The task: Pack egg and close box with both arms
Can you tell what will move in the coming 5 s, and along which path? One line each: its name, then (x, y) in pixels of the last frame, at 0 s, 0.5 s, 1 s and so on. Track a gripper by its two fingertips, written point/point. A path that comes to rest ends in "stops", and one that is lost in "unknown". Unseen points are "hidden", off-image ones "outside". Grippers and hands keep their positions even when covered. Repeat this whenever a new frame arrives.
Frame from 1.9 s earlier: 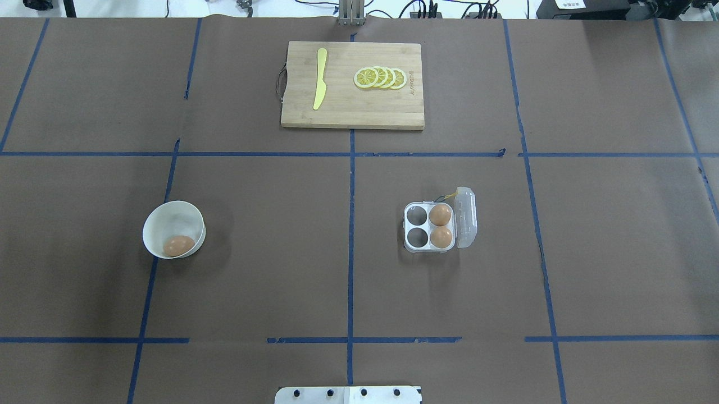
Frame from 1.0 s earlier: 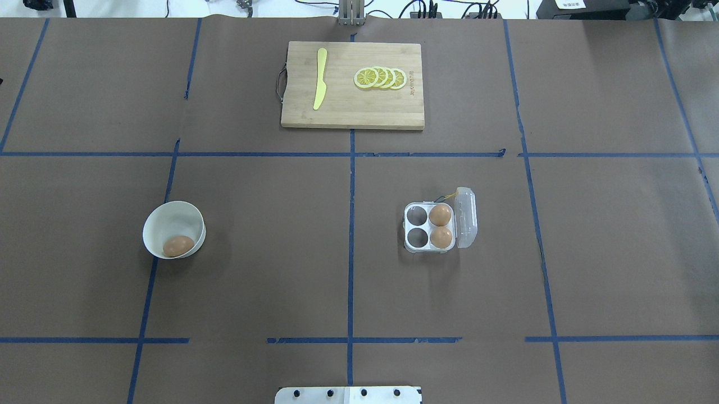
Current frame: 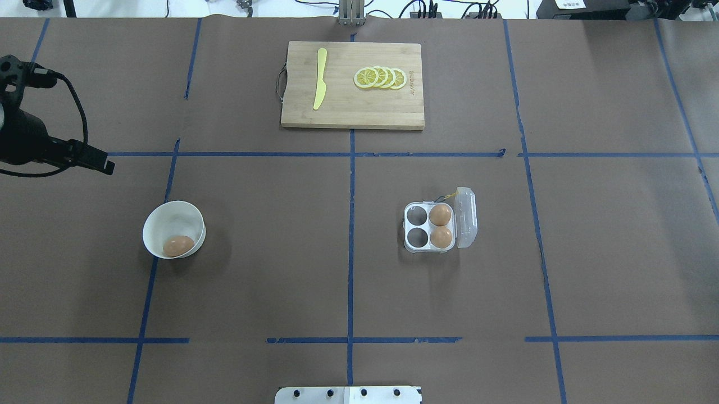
robot's left gripper: (69, 162)/(110, 168) (114, 211)/(152, 212) (153, 231)/(187, 233) (164, 230)/(195, 239) (156, 225)/(188, 235) (157, 226)/(187, 236) (158, 230)/(188, 239) (159, 230)/(189, 240) (161, 235)/(191, 245) (163, 242)/(193, 252) (165, 244)/(190, 253)

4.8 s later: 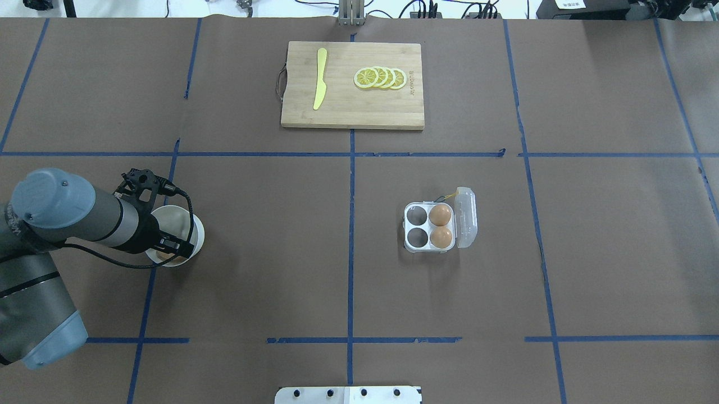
brown egg: (175, 250) (174, 250) (170, 243) (164, 213) (204, 189) (345, 200) (424, 215) (423, 216) (421, 216) stops
robot's left gripper: (164, 244)/(191, 253) (165, 244)/(189, 253) (163, 239)/(188, 248) (155, 207)/(183, 214) (239, 167)/(266, 168) (359, 199)/(384, 194) (413, 211)/(440, 206) (413, 210)/(440, 205) (404, 206)/(442, 198) (382, 182)/(422, 173) (310, 163)/(355, 160)
robot's right gripper: outside outside outside outside outside outside outside outside outside outside (718, 134)/outside

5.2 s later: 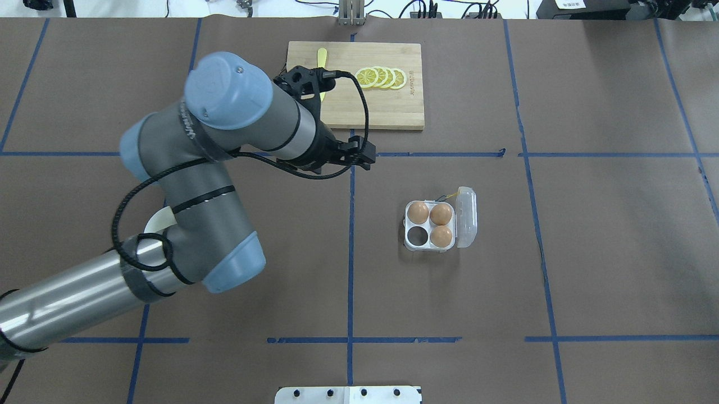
robot's left gripper: (266, 135)/(313, 134) (170, 72)/(222, 77) (150, 63)/(202, 68) (140, 61)/(192, 69) (126, 74)/(176, 85) (35, 66)/(85, 82) outside outside outside outside outside
robot's right gripper: (674, 146)/(716, 155) (582, 202)/(602, 208) (518, 229)/(518, 229) (438, 218)/(438, 218) (402, 204)/(403, 205) (453, 149)/(492, 154) (633, 121)/(681, 114) outside outside outside outside

